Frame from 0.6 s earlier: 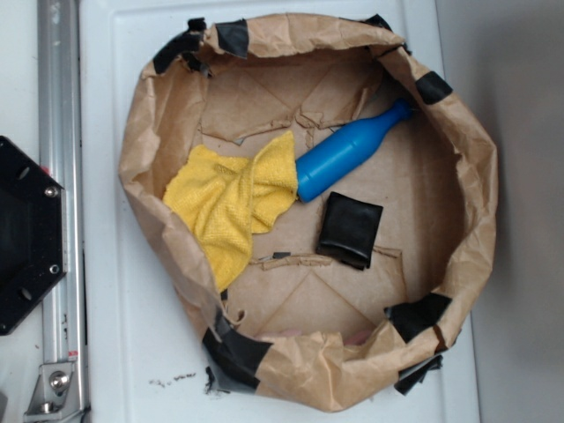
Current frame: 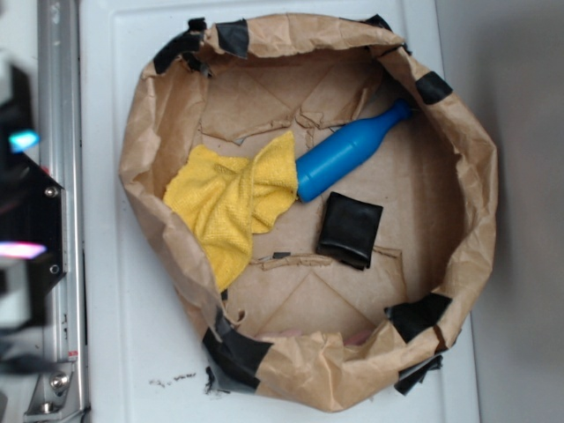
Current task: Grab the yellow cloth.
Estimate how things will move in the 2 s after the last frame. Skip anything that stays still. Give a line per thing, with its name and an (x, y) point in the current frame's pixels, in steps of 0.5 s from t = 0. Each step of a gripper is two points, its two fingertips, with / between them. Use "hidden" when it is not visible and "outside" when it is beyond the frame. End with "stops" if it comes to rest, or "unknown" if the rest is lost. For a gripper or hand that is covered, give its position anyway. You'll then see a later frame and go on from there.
yellow cloth: (231, 203) (231, 203) (229, 204) (223, 206) (219, 207)
black robot gripper: outside (228, 162)/(289, 173) (264, 176)/(304, 198) (245, 189)/(275, 207) (233, 197)/(257, 211)

